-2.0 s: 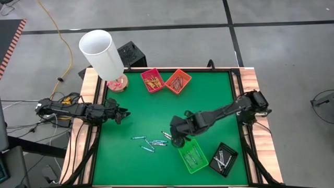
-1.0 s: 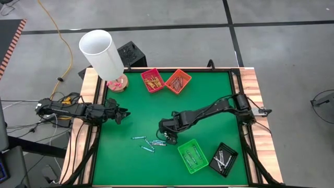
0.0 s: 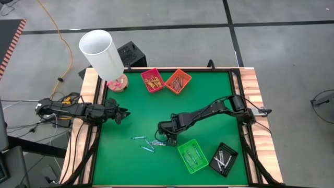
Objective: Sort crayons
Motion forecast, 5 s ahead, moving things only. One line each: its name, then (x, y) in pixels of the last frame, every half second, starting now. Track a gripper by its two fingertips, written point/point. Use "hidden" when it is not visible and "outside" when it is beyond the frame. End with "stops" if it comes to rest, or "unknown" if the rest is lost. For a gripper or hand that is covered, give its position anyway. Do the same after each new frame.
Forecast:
robot's right gripper: (169, 136)/(170, 130) (170, 134)/(171, 131) (171, 132)/(171, 132) (169, 127)/(169, 127) (189, 137)/(189, 137) (203, 153)/(203, 153) (214, 163)/(214, 163) (226, 156)/(226, 156) (228, 155)/(228, 155) (227, 156)/(227, 156) (226, 157)/(227, 156)

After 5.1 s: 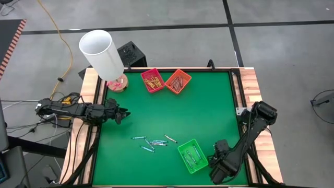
robot's right gripper: (225, 157)/(228, 156) (226, 156)/(228, 155) (223, 152)/(225, 151) (210, 138)/(212, 136) (188, 128)/(189, 126) (167, 130)/(167, 128) (170, 137)/(171, 135) (171, 144)/(171, 142) (171, 143)/(172, 139) (169, 139)/(171, 131) (169, 139)/(171, 133)

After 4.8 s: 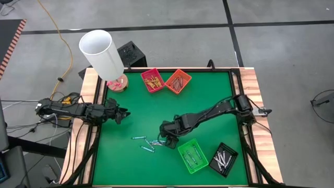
robot's right gripper: (168, 138)/(171, 131) (170, 139)/(172, 133) (172, 136)/(172, 135) (171, 136)/(171, 136) (177, 135)/(177, 135) (195, 146)/(195, 146) (224, 155)/(224, 155) (236, 158)/(236, 158) (229, 158)/(229, 158) (227, 157)/(227, 157) (223, 157)/(225, 156)

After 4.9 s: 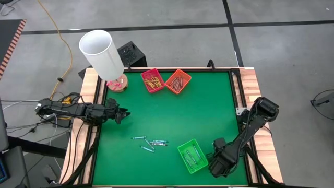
robot's right gripper: (223, 157)/(225, 156) (226, 155)/(228, 154) (197, 137)/(199, 136) (164, 127)/(164, 125) (154, 131)/(154, 128) (158, 137)/(158, 135) (160, 140)/(160, 136) (161, 142)/(161, 137) (161, 142)/(161, 137) (162, 142)/(162, 136) (161, 137)/(161, 131)

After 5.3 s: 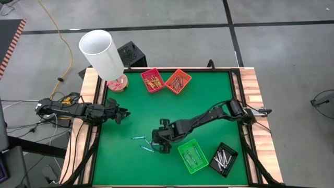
robot's right gripper: (158, 141)/(158, 135) (160, 143)/(160, 137) (163, 142)/(163, 136) (164, 139)/(165, 135) (166, 137)/(166, 137) (166, 135)/(166, 135) (175, 135)/(175, 135) (193, 148)/(193, 148) (196, 156)/(196, 156) stops

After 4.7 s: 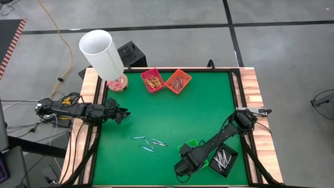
robot's right gripper: (197, 158)/(197, 158) (196, 156)/(196, 156) (193, 158)/(195, 156) (188, 152)/(190, 149) (163, 138)/(164, 135) (151, 138)/(152, 135) (152, 140)/(153, 135) (152, 140)/(153, 134) (152, 138)/(153, 133) (151, 143)/(151, 137) (153, 143)/(153, 138)

